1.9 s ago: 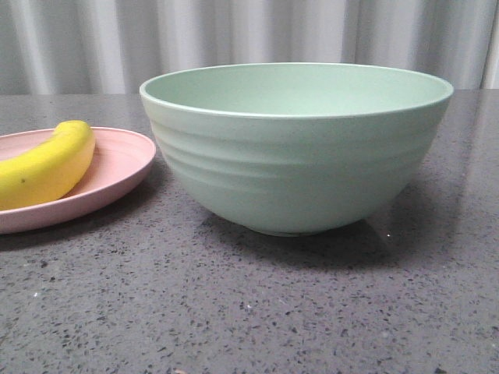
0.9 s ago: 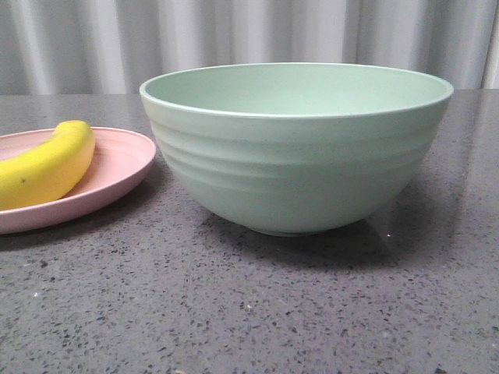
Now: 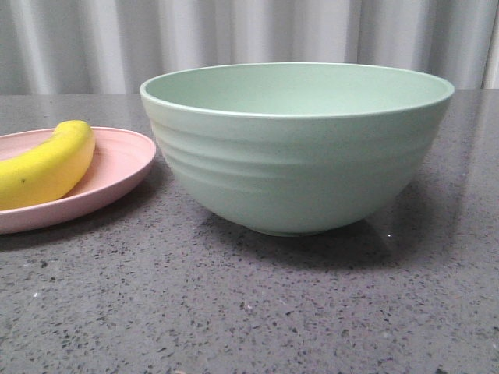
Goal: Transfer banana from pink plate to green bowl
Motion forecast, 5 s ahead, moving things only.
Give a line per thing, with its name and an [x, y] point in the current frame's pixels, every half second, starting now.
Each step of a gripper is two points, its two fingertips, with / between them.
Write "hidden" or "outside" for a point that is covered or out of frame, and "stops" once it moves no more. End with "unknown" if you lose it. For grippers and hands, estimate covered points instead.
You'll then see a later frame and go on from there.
yellow banana: [33, 170] [33, 170] [33, 170] [33, 170] [33, 170] [33, 170] [33, 170] [33, 170] [33, 170] [37, 169] [41, 109]
left black gripper: outside outside outside outside outside outside outside outside [55, 168]/[12, 150] [64, 186]/[23, 160] [67, 122]/[31, 98]

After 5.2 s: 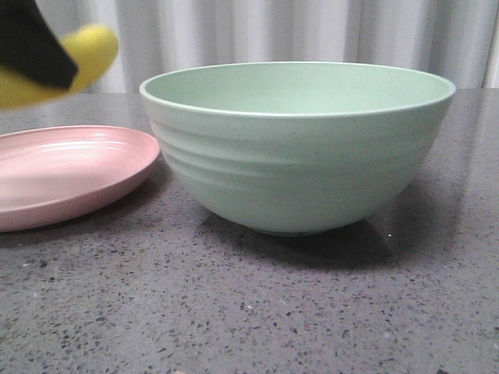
yellow banana: [41, 70] [93, 8] [203, 48] [203, 53] [226, 59] [301, 60] [323, 95] [343, 97] [352, 104] stops
left black gripper: [70, 80]/[33, 56] [166, 2]/[126, 0] [284, 47]/[232, 28] [285, 54]/[234, 34] [298, 42]/[245, 26] outside outside outside outside outside outside
right black gripper: outside outside [357, 22]/[346, 0] [324, 49]/[313, 0] [326, 51]/[309, 6] outside [371, 27]/[310, 9] [387, 22]/[312, 2] outside outside outside

